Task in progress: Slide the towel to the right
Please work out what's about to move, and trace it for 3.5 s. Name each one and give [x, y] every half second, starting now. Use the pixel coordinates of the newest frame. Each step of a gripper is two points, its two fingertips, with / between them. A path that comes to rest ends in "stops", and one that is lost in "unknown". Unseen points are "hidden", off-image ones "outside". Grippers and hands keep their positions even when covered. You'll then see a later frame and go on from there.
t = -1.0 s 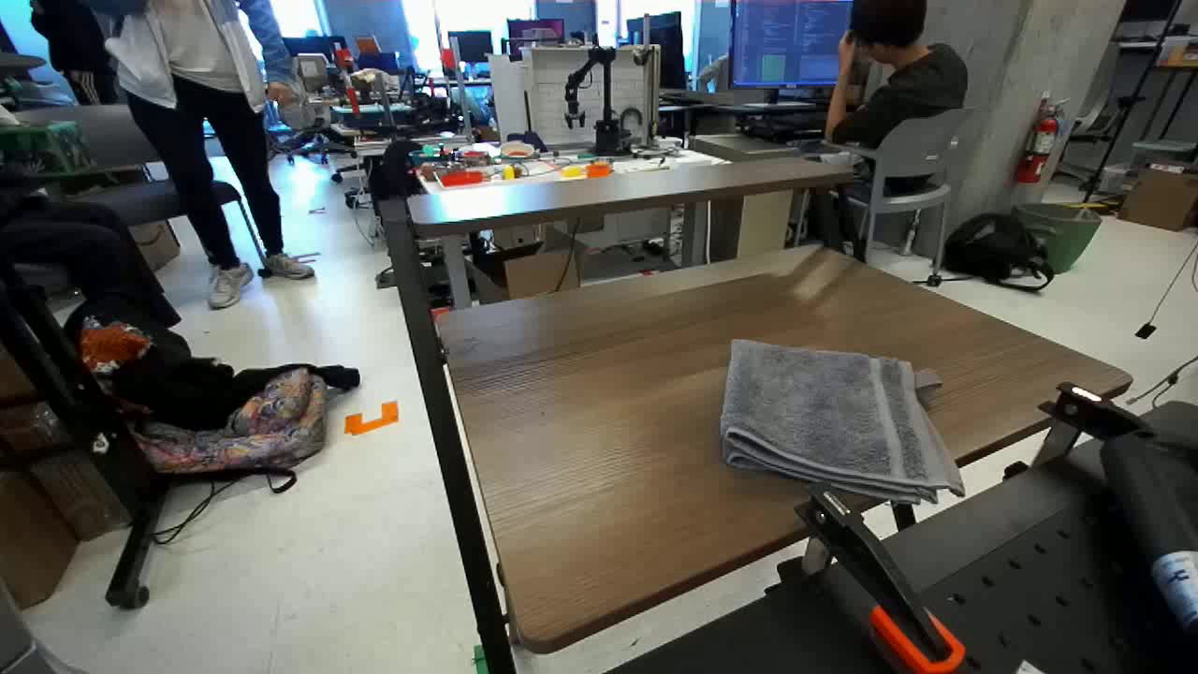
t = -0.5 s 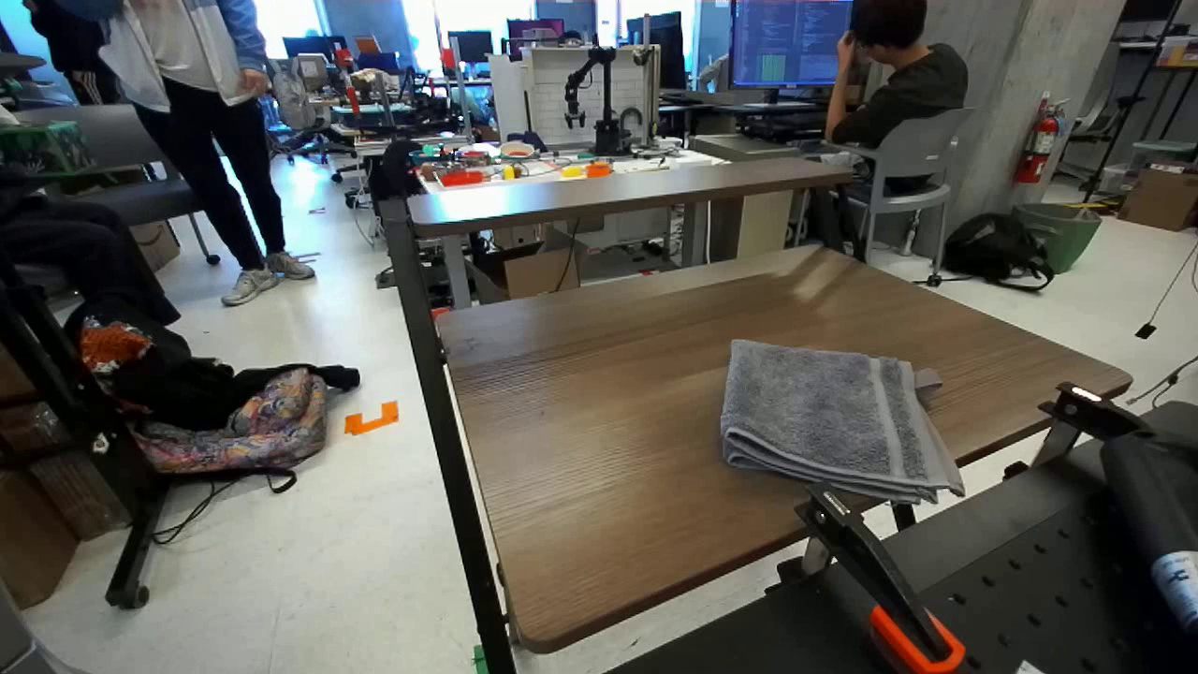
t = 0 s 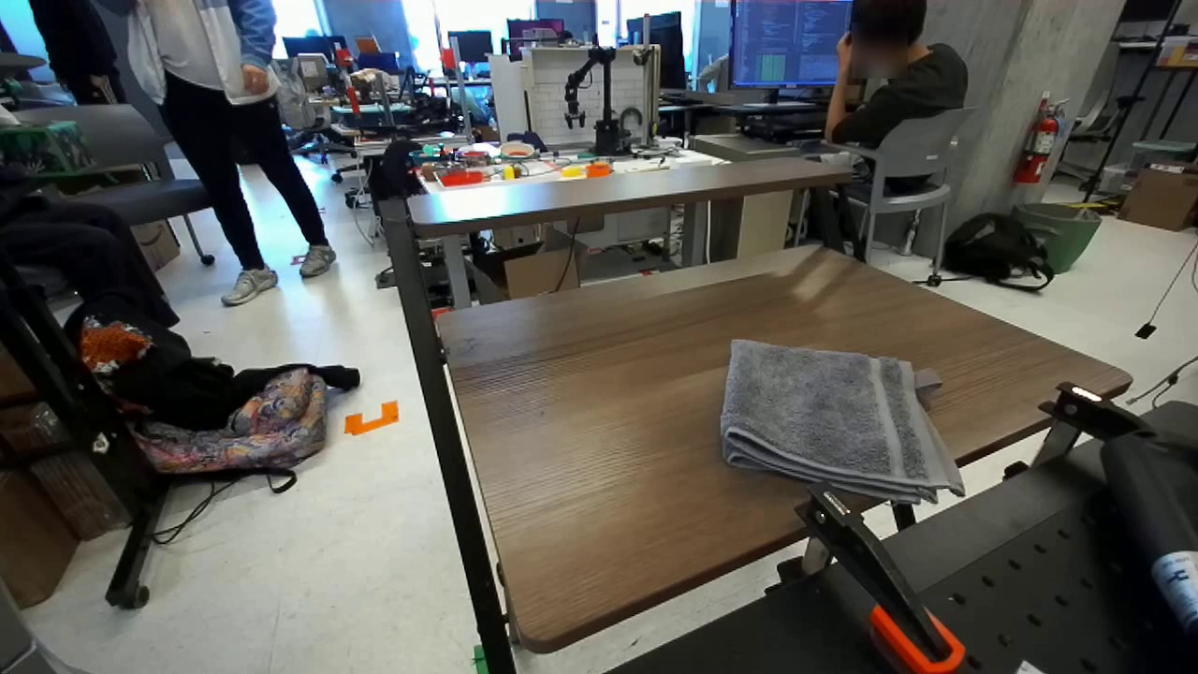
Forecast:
folded gray towel: [831, 417] [831, 417] [831, 417] [831, 417] [823, 404] [829, 377] [859, 347] [890, 317]
black two-finger gripper: outside outside outside [811, 398]/[919, 387] [793, 418]/[887, 408] [802, 386]/[886, 380] [831, 350]/[914, 349] [860, 314]/[943, 318]

